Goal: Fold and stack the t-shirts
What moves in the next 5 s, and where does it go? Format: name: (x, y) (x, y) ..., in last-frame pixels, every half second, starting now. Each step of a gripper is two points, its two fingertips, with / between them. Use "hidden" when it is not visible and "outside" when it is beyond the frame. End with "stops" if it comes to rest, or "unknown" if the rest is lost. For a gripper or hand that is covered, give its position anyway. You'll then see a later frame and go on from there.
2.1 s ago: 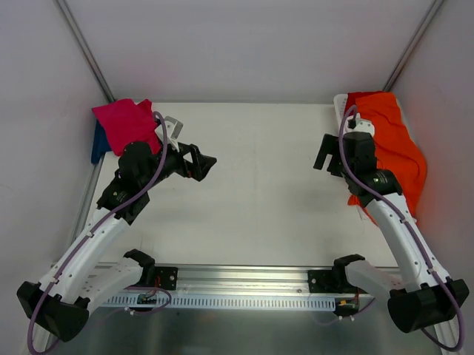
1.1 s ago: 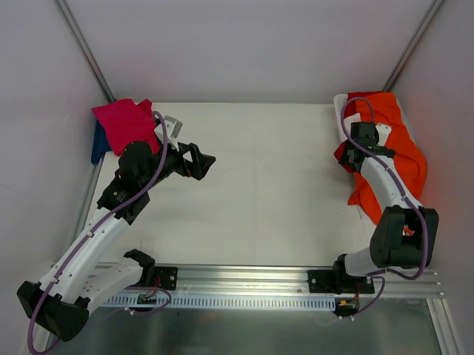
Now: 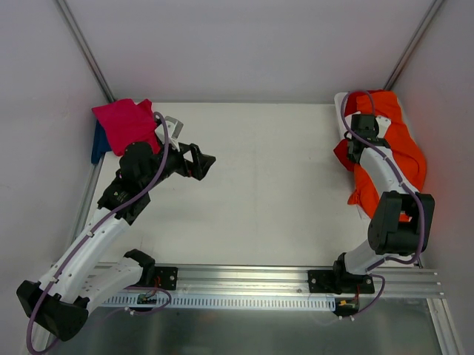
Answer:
orange t-shirt: (389, 160) (376, 161) (320, 167) (293, 183) (277, 217) (277, 224) (294, 215) (307, 208) (311, 211) (312, 212) (309, 207)
robot's left gripper: (191, 147)/(215, 157) (192, 149)/(215, 159) (188, 148)/(212, 158) (179, 168)/(204, 179) (176, 144)/(204, 147) (215, 175)/(238, 182) (200, 224)/(224, 224) (221, 230)/(246, 234) (258, 229)/(282, 236) (270, 235)/(272, 236) (267, 228)/(267, 228)
robot's right gripper: (362, 160)/(362, 160) (341, 147)/(341, 147) (223, 161)/(223, 161) (212, 197)/(212, 197) (268, 252)/(268, 252) (312, 219)/(312, 219) (351, 187)/(351, 187) (376, 162)/(376, 162) (359, 168)/(359, 168) (356, 173)/(356, 173) (356, 176)/(356, 176)

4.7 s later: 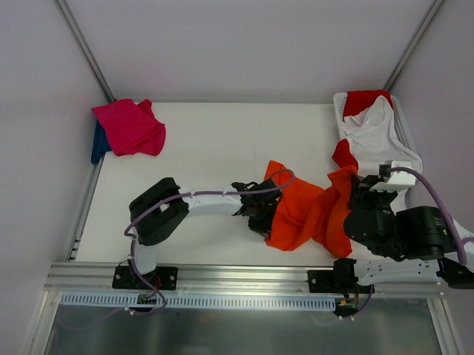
orange t-shirt: (312, 212) (308, 205) (304, 202) (298, 204) (292, 205) (290, 204) stops
robot's left gripper: (270, 237)/(270, 238) (264, 203)/(265, 203) (261, 144)/(262, 144) (242, 181)/(264, 184) (221, 175)/(244, 177) (219, 206)/(236, 204) (220, 199)/(236, 190) (233, 190)/(247, 179) (230, 191)/(244, 180) (221, 194)/(226, 189) (225, 192)/(230, 187)
robot's right gripper: (355, 174)/(355, 174) (355, 176)/(355, 176) (357, 178)/(357, 178) (357, 179)/(357, 179) (345, 177)/(345, 177) (347, 177)/(347, 177) (342, 179)/(342, 179) (338, 180)/(338, 180) (339, 182)/(339, 182) (340, 184)/(340, 184) (340, 186)/(340, 186)

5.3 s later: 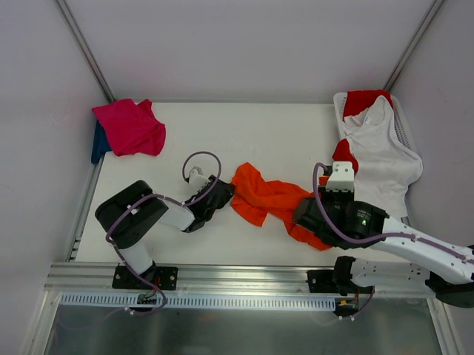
orange t-shirt: (287, 205) (287, 205) (287, 205) (284, 202) (276, 189) (232, 186) (218, 240) (247, 230) (243, 227) (240, 208) (234, 180)
robot's left gripper: (229, 190)/(233, 186) (233, 189)/(237, 185) (237, 187)/(237, 187) (224, 169)/(224, 169) (187, 139)/(188, 139) (73, 153)/(74, 154) (104, 172)/(105, 174) (180, 143)/(181, 143) (182, 152)/(182, 152) (189, 125)/(190, 125) (167, 120)/(173, 115)
robot's right gripper: (340, 186)/(340, 186) (340, 186)/(340, 186) (339, 187)/(339, 187) (341, 185)/(341, 185) (351, 166)/(351, 166) (384, 159)/(384, 159) (354, 188)/(354, 188) (307, 150)/(307, 150) (294, 160)/(294, 160) (283, 134)/(283, 134) (276, 112)/(296, 108)

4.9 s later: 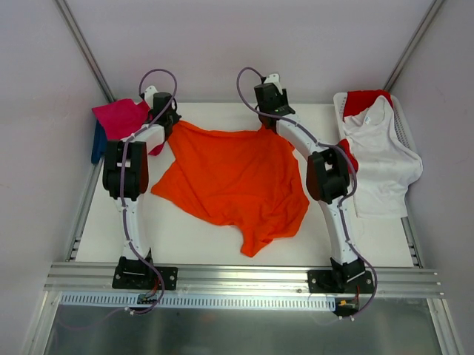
orange t-shirt: (234, 180) (234, 180) (234, 180) (234, 180) (234, 180) (234, 180) (235, 180) (235, 180) (239, 181) (243, 181) (244, 181)
robot's left gripper: (173, 117)/(174, 116) (150, 115)/(168, 100) (172, 168)/(193, 154) (163, 202)/(178, 182) (159, 207)/(169, 188) (161, 197)/(161, 196) (164, 194)/(165, 194) stops
robot's right gripper: (280, 111)/(288, 110) (301, 113)/(323, 113) (296, 155)/(322, 158) (281, 177)/(305, 180) (285, 180)/(310, 183) (290, 206)/(314, 209) (279, 249)/(302, 251) (266, 231)/(287, 235) (283, 234)/(283, 234) (305, 231)/(305, 231) (296, 218)/(321, 224)

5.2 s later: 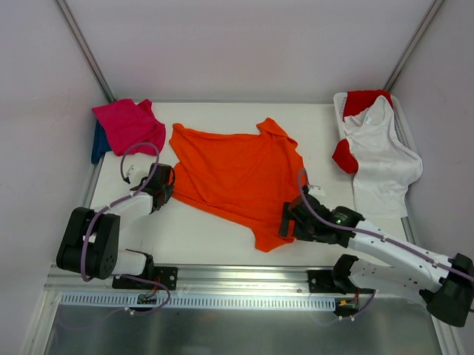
orange t-shirt: (244, 181) (244, 181) (244, 180) (244, 179) (245, 180) (245, 181) (247, 178) (245, 180) (236, 220) (236, 245) (249, 222)
robot's left gripper: (166, 193)/(166, 192) (167, 191)/(168, 191) (167, 191)/(168, 191) (167, 191)/(168, 191) (168, 190)/(168, 189) (168, 190)/(168, 189) (170, 170)/(171, 170) (163, 148)/(163, 148) (114, 186)/(115, 188) (141, 151)/(142, 151) (177, 151)/(178, 151)
robot's right gripper: (281, 231)/(307, 235) (273, 249)/(298, 251) (275, 233)/(292, 236) (274, 228)/(279, 229) (277, 237)/(288, 240) (279, 243)/(279, 243) (299, 218)/(299, 218) (315, 180)/(315, 180) (364, 187)/(364, 187) (367, 161)/(367, 161) (303, 175)/(303, 175)

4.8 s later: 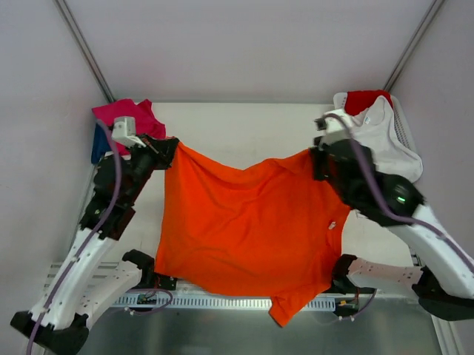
orange t-shirt: (251, 227) (246, 213) (241, 196) (236, 180) stops
robot's left gripper: (176, 137)/(176, 137) (179, 154)/(180, 154) (180, 127)/(181, 126) (162, 121)/(172, 114) (141, 109)/(160, 93) (167, 164)/(187, 151) (165, 169)/(184, 156) (167, 173)/(187, 160) (167, 174)/(187, 161) (168, 178)/(188, 166) (170, 180)/(190, 168)
robot's right gripper: (314, 152)/(314, 152) (290, 164)/(290, 164) (281, 127)/(281, 127) (276, 116)/(298, 118) (293, 117)/(317, 121) (267, 133)/(278, 136) (264, 124)/(274, 129) (265, 128)/(274, 132) (269, 134)/(269, 134) (270, 132)/(270, 132) (262, 122)/(262, 122)

